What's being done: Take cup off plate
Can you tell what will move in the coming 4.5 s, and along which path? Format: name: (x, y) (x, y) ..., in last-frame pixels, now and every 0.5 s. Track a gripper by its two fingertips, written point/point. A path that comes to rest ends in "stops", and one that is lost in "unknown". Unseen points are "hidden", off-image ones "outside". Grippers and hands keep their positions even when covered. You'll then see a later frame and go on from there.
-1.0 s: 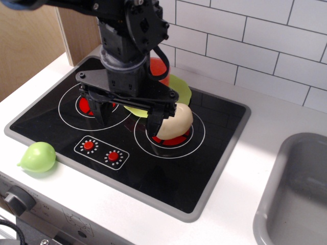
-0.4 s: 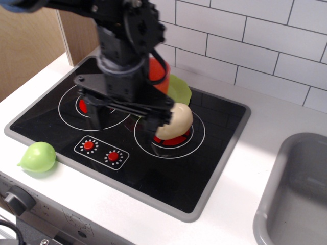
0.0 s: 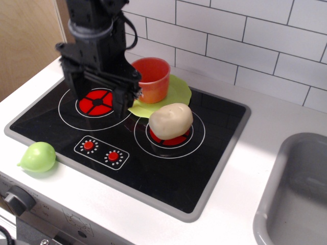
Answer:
red plastic cup: (147, 81) (147, 81) (147, 81) (147, 80) (145, 77) (135, 78) (122, 100) (122, 134) (142, 149) (149, 149)
black robot gripper: (79, 99)/(120, 118) (78, 83)/(110, 101) (93, 86)/(124, 106) (106, 91)/(128, 107) (112, 95)/(123, 101) (98, 96)/(108, 103) (80, 119)/(89, 127) (76, 154)/(84, 162) (96, 171)/(105, 181) (91, 165)/(112, 188)

